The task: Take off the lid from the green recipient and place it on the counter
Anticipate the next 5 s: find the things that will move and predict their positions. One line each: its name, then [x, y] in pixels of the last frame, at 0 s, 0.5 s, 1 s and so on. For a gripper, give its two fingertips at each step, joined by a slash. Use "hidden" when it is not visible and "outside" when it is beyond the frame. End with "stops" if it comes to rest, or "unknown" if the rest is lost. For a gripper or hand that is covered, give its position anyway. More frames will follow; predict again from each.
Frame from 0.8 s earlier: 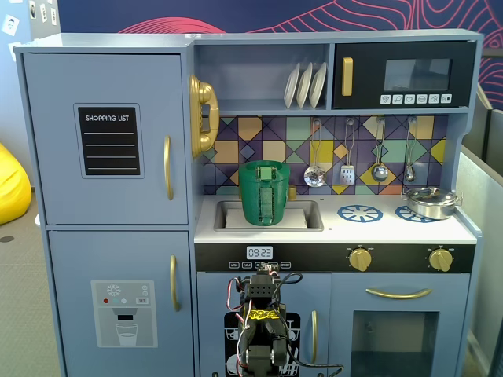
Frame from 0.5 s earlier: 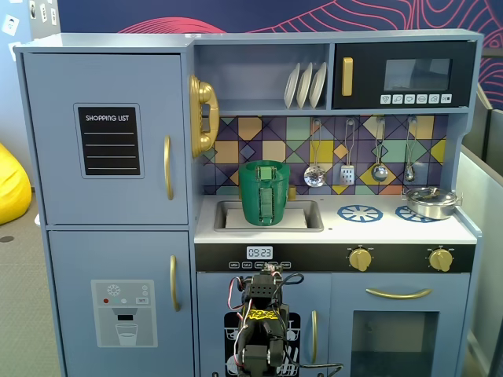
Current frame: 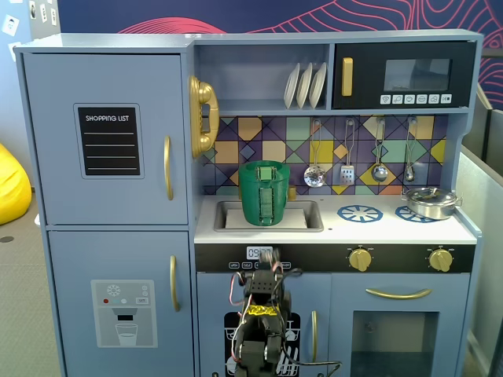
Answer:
green lid: [264, 170] [264, 170] [264, 170] [264, 170] [264, 170] [264, 170] [281, 163] [302, 153] [319, 175] [336, 197] [353, 219]
black robot gripper: [263, 288]/[269, 288] [263, 216]/[270, 215] [260, 191]/[273, 191] [262, 174]/[281, 174] [261, 174]/[278, 174] [261, 174]/[275, 173] [275, 166]/[288, 165] [292, 156]/[306, 155] [308, 178]/[323, 176] [324, 199]/[340, 197] [340, 221]/[357, 218]

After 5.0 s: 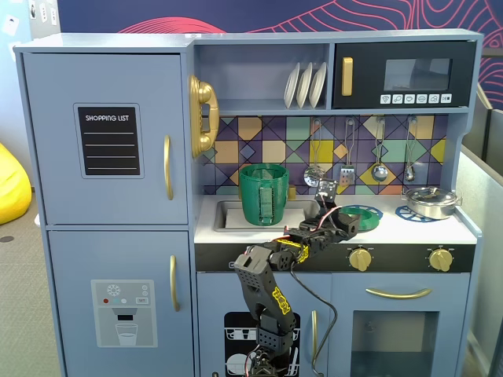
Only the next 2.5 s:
black robot gripper: [340, 221]/[357, 218] [283, 223]/[299, 222] [267, 262]/[277, 262] [264, 297]/[269, 297] [265, 307]/[270, 307] [265, 307]/[270, 307]

